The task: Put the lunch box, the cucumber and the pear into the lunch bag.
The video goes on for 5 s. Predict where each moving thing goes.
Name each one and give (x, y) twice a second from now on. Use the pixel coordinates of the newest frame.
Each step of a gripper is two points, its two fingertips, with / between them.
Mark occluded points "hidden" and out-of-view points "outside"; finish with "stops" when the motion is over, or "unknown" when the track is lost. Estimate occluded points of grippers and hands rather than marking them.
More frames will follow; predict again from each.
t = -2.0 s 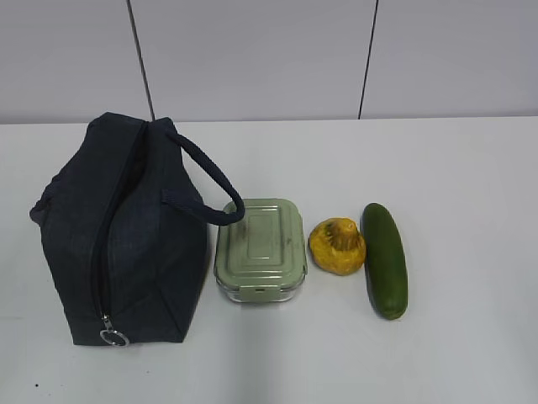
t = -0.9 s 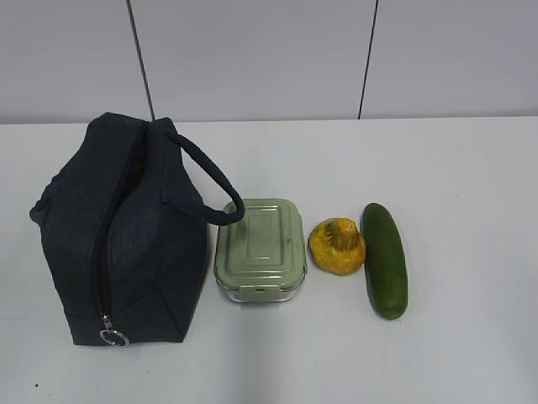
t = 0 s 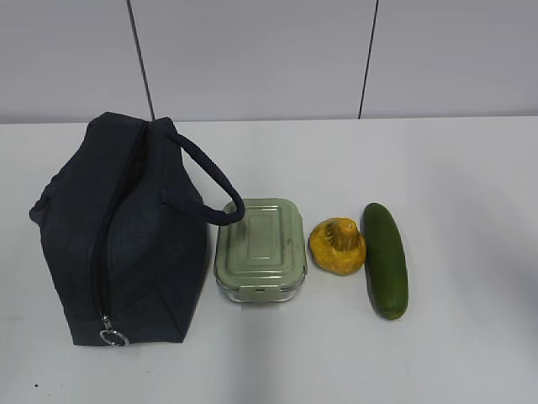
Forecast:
green cucumber: (385, 261) (385, 261) (385, 261) (385, 261) (389, 259) (394, 253) (393, 231) (391, 209) (389, 180) (375, 122) (341, 98)
robot's right gripper: outside (470, 189)/(517, 188) (394, 224)/(433, 218) (380, 268)/(421, 262) (372, 279)/(410, 273) (386, 271)/(415, 263) (388, 270)/(415, 260) (395, 259)/(421, 248) (383, 196)/(410, 186) (377, 132)/(405, 123) (336, 117)/(364, 114)

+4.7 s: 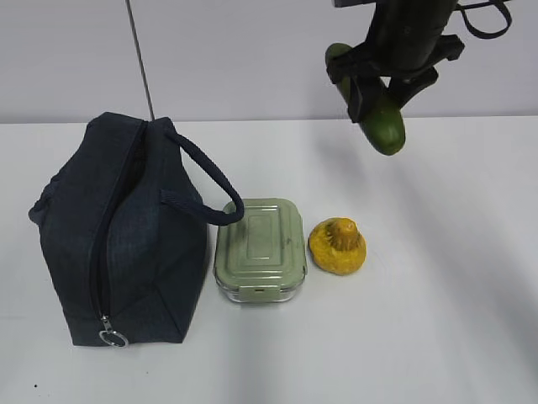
dark blue lunch bag: (124, 231) (124, 231) (125, 231) (129, 230) (139, 220) (140, 209) (144, 207) (151, 212) (154, 217) (155, 221) (156, 225)
green cucumber: (366, 99) (322, 97) (277, 95) (208, 97) (133, 97) (133, 155) (148, 195) (159, 216) hidden hidden hidden
robot's left gripper: outside outside (42, 161)/(61, 153) (77, 204)/(85, 202) (96, 176)/(96, 176) (95, 168)/(95, 168) (96, 168)/(96, 168) (104, 174)/(104, 174) (133, 192)/(133, 192) stops
robot's right gripper: (360, 116)/(388, 110) (318, 116)/(345, 115) (274, 106)/(301, 112) (204, 88)/(233, 99) (115, 98)/(148, 117) (124, 156)/(154, 170) (125, 152)/(169, 165) (187, 106)/(229, 102) (298, 134)/(327, 121) (341, 202)/(370, 186) (333, 233)/(361, 218)

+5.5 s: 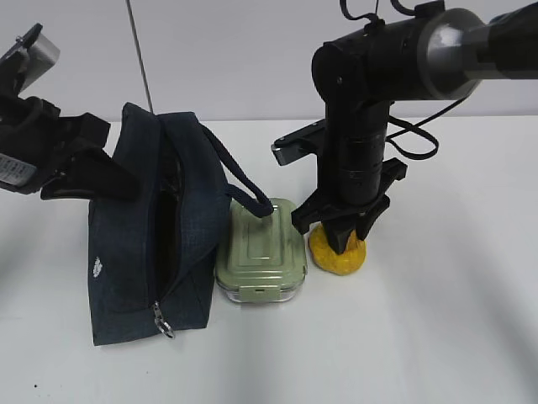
yellow pear: (337, 247) (334, 208) (285, 114) (219, 126) (180, 170) (185, 225) stops
robot's right gripper: (339, 246)/(357, 236) (338, 208)/(353, 199) (297, 106)/(314, 99) (202, 89)/(220, 89) (185, 157)/(207, 157) (181, 138)/(217, 138) (276, 90)/(308, 81) (342, 80)/(366, 86) (323, 156)/(343, 166) (314, 201)/(332, 214) (301, 229)/(316, 244)

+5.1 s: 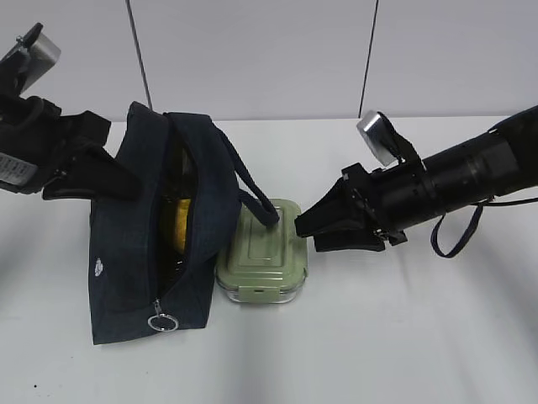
green-lidded lunch box: (261, 251) (261, 251) (261, 251) (261, 251) (256, 255) (270, 247) (313, 220) (289, 134) (224, 117) (215, 164) (202, 190)
robot's right gripper: (301, 225)/(315, 239) (301, 216)/(325, 235) (298, 229)/(325, 251) (277, 228)/(305, 245) (269, 240)/(293, 254) (282, 238)/(297, 248) (330, 203)/(343, 215) (329, 110)/(341, 124) (236, 93)/(250, 109) (253, 161)/(271, 167) (209, 169)/(233, 174)

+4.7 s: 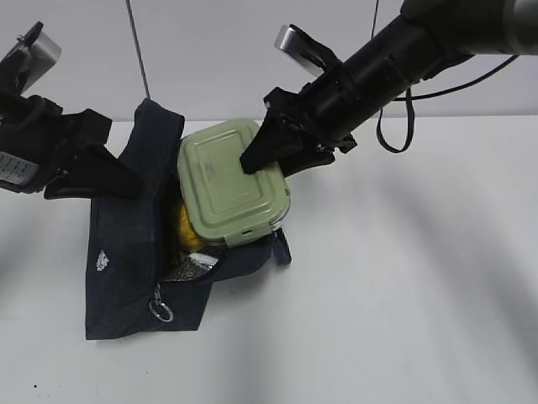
dark blue lunch bag: (168, 227) (163, 224) (164, 223) (164, 223) (164, 223) (168, 221) (234, 181) (280, 179) (279, 186) (276, 191) (273, 201)
green-lidded lunch box: (233, 183) (180, 196) (161, 222) (158, 226) (158, 226) (161, 224) (224, 192) (271, 190) (271, 196) (269, 200) (259, 203)
yellow pear: (195, 224) hidden (201, 216) (201, 216) (201, 216) (207, 214) (268, 170) (306, 158) (307, 179) (299, 191) (302, 201)
robot's left gripper: (136, 191)/(136, 191) (138, 187)/(138, 187) (139, 185)/(139, 185) (139, 186)/(139, 186) (139, 186)/(139, 186) (139, 186)/(139, 186) (175, 148)/(175, 148) (229, 159)/(229, 159) (234, 146)/(234, 146) (234, 144)/(234, 144) (218, 159)/(242, 147)
robot's right gripper: (250, 161)/(270, 169) (181, 172)/(206, 176) (156, 144)/(196, 152) (232, 142)/(267, 135) (233, 195)/(261, 190) (248, 195)/(249, 195) (306, 130)/(306, 130) (332, 113)/(333, 113) (329, 146)/(334, 143) (306, 153)/(343, 138) (302, 133)/(342, 119)

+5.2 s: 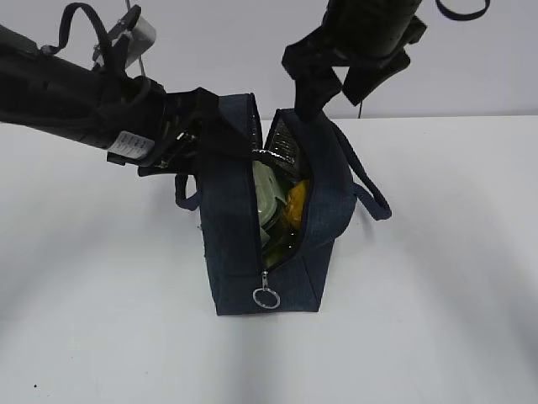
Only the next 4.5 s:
robot's left gripper: (216, 165)/(243, 153) (211, 191)/(239, 185) (210, 197)/(237, 193) (203, 216)/(226, 216) (192, 205)/(215, 208) (189, 205)/(211, 208) (197, 203)/(212, 204) (211, 198)/(211, 198) (211, 191)/(211, 191) (212, 178)/(212, 178)
robot's right gripper: (308, 113)/(349, 98) outside (480, 88)/(536, 73) (479, 230)/(519, 225) (448, 228)/(471, 226) (425, 223)/(441, 227) (405, 259)/(415, 255) (391, 276)/(400, 268) (348, 265)/(355, 260) (339, 268)/(345, 254)

